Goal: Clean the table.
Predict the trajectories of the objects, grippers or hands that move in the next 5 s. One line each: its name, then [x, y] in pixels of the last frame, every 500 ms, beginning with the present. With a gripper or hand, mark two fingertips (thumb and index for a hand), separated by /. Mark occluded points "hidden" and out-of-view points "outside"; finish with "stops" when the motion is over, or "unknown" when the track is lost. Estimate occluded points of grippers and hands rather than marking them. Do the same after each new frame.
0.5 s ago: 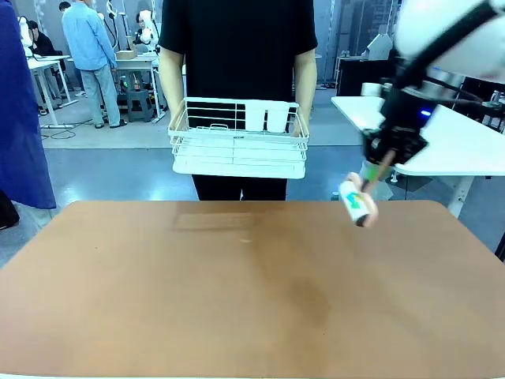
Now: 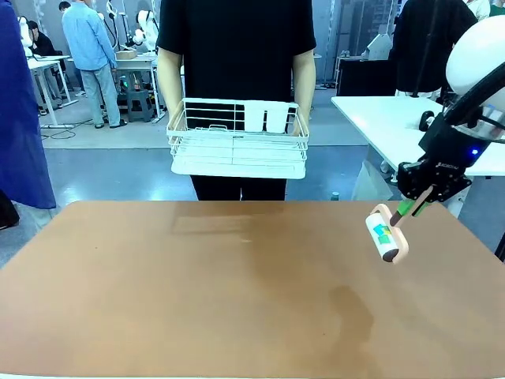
white wire dish rack: [238, 140] [233, 143] [229, 145] [231, 167] [231, 204] [226, 217] stops
pink lint roller: [394, 227] [394, 224] [394, 222] [395, 222] [395, 222] [395, 222] [395, 222] [395, 222] [394, 221] [393, 217] [401, 208]
human hand on the left: [176, 123]/[177, 142] [170, 127]/[171, 147] [164, 132]/[165, 153] [157, 152]/[161, 172] [143, 187]/[153, 201] [142, 191]/[146, 202] [157, 186]/[151, 192] [182, 189]/[174, 195] [197, 191]/[189, 198] [178, 192]/[170, 199] [187, 189]/[182, 197]
human hand on the right: [300, 127]/[294, 143] [296, 130]/[291, 145] [293, 132]/[287, 148] [298, 152]/[294, 167] [315, 186]/[312, 203] [315, 194]/[318, 214] [308, 187]/[311, 195] [298, 188]/[301, 196] [287, 188]/[290, 197] [271, 187]/[275, 197] [280, 187]/[285, 196]
robot's right gripper: [412, 213]/[403, 211] [412, 208]/[403, 207] [412, 208]/[403, 207] [412, 208]/[403, 207] [412, 208]/[403, 207] [412, 208]/[403, 207] [412, 208]/[403, 207] [412, 208]/[403, 207] [412, 208]/[403, 207] [412, 206]/[403, 204] [415, 197]/[406, 192]

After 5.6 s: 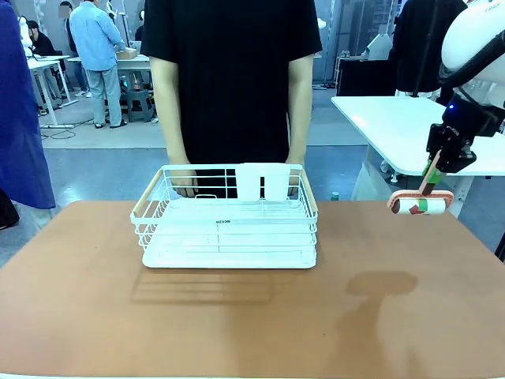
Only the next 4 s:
pink lint roller: [422, 196] [412, 206] [402, 214] [398, 223] [397, 230] [397, 231] [397, 238] [398, 243] [398, 243]
robot's right gripper: [431, 182]/[428, 176] [421, 199]/[419, 192] [410, 209]/[409, 202] [404, 217]/[403, 209] [409, 232]/[406, 215] [416, 242]/[411, 219] [426, 242]/[415, 211] [438, 224]/[424, 192] [437, 232]/[424, 201]

